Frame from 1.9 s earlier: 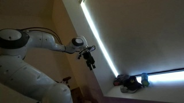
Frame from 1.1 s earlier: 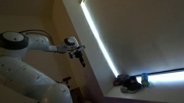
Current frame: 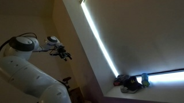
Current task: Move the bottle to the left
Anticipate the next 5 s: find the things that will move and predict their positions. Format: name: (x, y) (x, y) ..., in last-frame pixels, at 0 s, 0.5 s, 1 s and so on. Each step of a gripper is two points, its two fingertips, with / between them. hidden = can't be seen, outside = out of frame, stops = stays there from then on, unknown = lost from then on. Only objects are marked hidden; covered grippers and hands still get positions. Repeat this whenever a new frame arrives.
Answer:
gripper: (67, 60)/(71, 59) (70, 53)/(77, 51) (72, 61)/(81, 57) (75, 56)/(83, 52) (92, 51)/(101, 48) (107, 56)/(119, 55) (113, 56)/(123, 53) (147, 60)/(163, 55) (156, 61)/(173, 57) outside outside

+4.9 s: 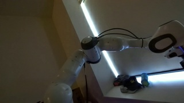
gripper: outside (171, 52)/outside (174, 52)/outside outside outside outside outside outside outside outside outside

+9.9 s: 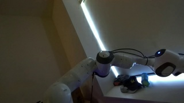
white glue bottle with red tip: hidden (175, 59) (164, 65) (148, 72) (135, 73) (129, 73) (132, 84) (135, 90) (142, 94) (147, 96) hidden
gripper: outside (181, 62)/outside (158, 64)/(162, 63) (145, 76)/(149, 73) (133, 76)/(135, 73) (128, 71)/(129, 68) (131, 87)/(133, 84) (131, 89)/(134, 83) (135, 73)/(139, 67) (140, 60)/(144, 53) (140, 59)/(144, 52)

